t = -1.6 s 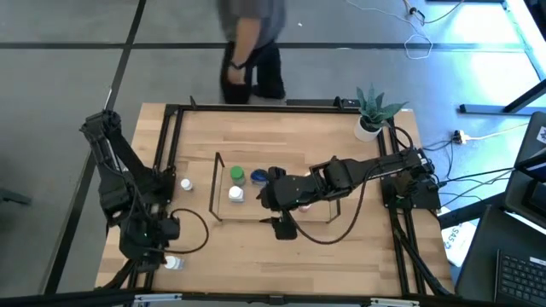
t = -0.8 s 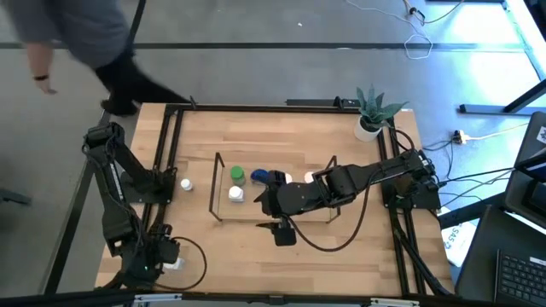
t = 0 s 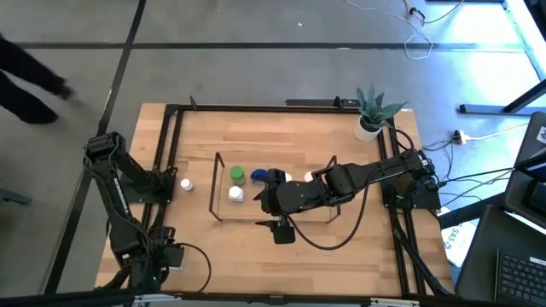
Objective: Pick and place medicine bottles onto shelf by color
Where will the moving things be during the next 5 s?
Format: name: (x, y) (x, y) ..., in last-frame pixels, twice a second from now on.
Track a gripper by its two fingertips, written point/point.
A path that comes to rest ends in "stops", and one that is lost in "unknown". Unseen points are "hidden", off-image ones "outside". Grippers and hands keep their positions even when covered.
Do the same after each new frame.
square white medicine bottle: (174, 263) (174, 263) (174, 263) (175, 267) (179, 252) (196, 226) (232, 206) hidden hidden hidden hidden
robot's left gripper: (172, 256)/(168, 272) (174, 256)/(170, 272) (174, 258)/(172, 269) (173, 263)/(171, 274) (176, 247)/(176, 258) (193, 220)/(193, 231) (226, 192)/(225, 204) (253, 189)/(251, 200) (260, 191)/(260, 200) (261, 188)/(261, 197) (261, 187)/(262, 196)
robot's right gripper: (257, 224)/(255, 201) (256, 220)/(255, 197) (255, 220)/(255, 197) (255, 220)/(255, 197) (262, 222)/(260, 199) (269, 225)/(265, 201) (286, 217)/(287, 194) (291, 209)/(293, 187) (296, 208)/(300, 187) stops

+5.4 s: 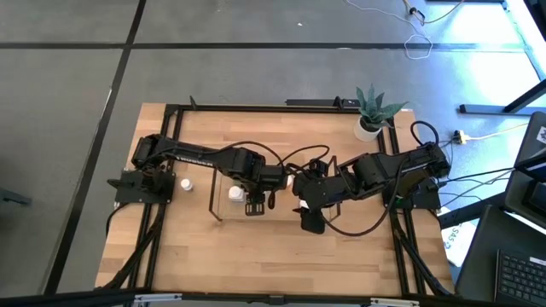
robot's left gripper: (260, 188)/(260, 197) (260, 187)/(261, 197) (260, 188)/(260, 197) (259, 190)/(259, 199) (259, 190)/(259, 200) (258, 189)/(259, 200) (258, 186)/(258, 199) (251, 179)/(251, 193) (212, 176)/(215, 190) (185, 177)/(193, 189) (175, 179)/(182, 190)

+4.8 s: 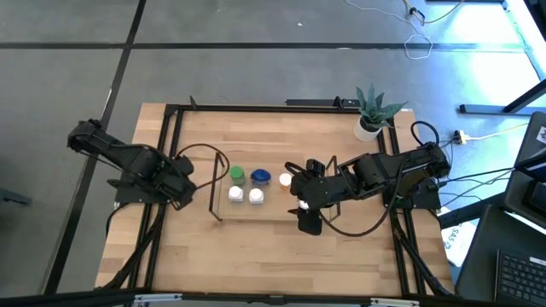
robot's left gripper: (176, 179)/(183, 190) (178, 182)/(184, 193) (181, 180)/(187, 190) (182, 178)/(189, 188) (185, 178)/(190, 188) (184, 179)/(190, 189) (184, 179)/(190, 190) (184, 179)/(190, 189) (185, 181)/(192, 190) stops

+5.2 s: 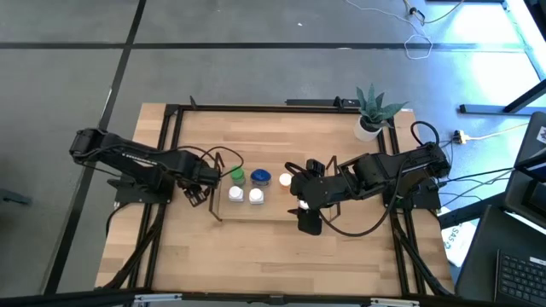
robot's left gripper: (187, 183)/(191, 190) (185, 179)/(190, 187) (187, 176)/(192, 184) (206, 173)/(209, 183) (235, 191)/(235, 202) (240, 206)/(240, 217) (246, 208)/(247, 218) (245, 202)/(245, 212) (241, 209)/(242, 219) (246, 206)/(247, 216) (263, 207)/(262, 217)
robot's right gripper: (289, 212)/(292, 190) (289, 212)/(292, 190) (289, 212)/(292, 190) (289, 212)/(292, 190) (289, 212)/(292, 190) (289, 212)/(292, 190) (289, 212)/(292, 190) (289, 212)/(292, 190) (289, 212)/(292, 190) (287, 213)/(290, 191) (304, 224)/(311, 201)

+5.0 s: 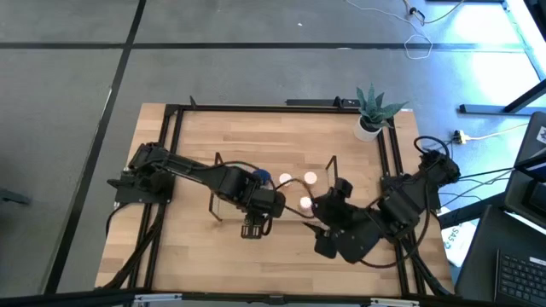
robot's left gripper: (263, 207)/(262, 217) (271, 198)/(272, 208) (275, 207)/(275, 216) (275, 199)/(277, 207) (274, 196)/(275, 205) (275, 195)/(276, 204) (274, 196)/(274, 205) stops
robot's right gripper: (304, 224)/(311, 201) (316, 238)/(323, 216) (320, 239)/(327, 216) (323, 250)/(325, 226) (324, 256)/(326, 231) stops

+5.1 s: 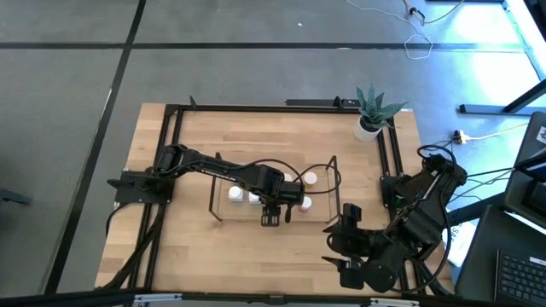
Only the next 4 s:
robot's left gripper: (276, 198)/(275, 208) (277, 195)/(276, 206) (274, 192)/(274, 204) (245, 184)/(248, 197) (216, 181)/(219, 194) (196, 173)/(196, 173) (187, 188)/(187, 188) (185, 185)/(185, 185) (190, 178)/(190, 178)
robot's right gripper: (323, 257)/(324, 232) (322, 258)/(324, 233) (322, 258)/(324, 233) (322, 258)/(324, 233) (322, 258)/(324, 233) (322, 259)/(323, 234) (321, 258)/(322, 233) (336, 221)/(340, 195) (373, 188)/(374, 165)

